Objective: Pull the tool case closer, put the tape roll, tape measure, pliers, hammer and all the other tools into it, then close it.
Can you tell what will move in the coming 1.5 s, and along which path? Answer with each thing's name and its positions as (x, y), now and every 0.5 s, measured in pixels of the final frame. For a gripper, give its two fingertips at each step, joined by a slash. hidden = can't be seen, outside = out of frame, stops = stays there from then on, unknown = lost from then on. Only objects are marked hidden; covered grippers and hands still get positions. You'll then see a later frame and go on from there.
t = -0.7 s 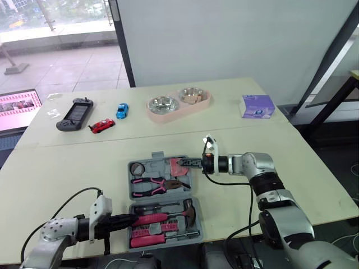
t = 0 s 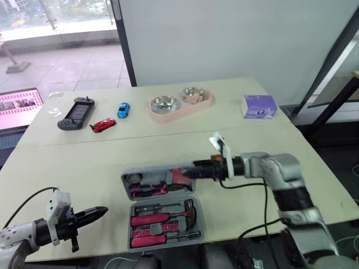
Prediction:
gray tool case: (163, 206) (165, 215) (167, 222) (167, 222)
left gripper: (108, 208)/(106, 211) (102, 205)/(100, 207) (96, 203)/(94, 205) (91, 205)/(89, 207)
right gripper: (182, 173)/(192, 163) (209, 193)/(215, 172) (232, 209)/(233, 179) (233, 209)/(234, 179)

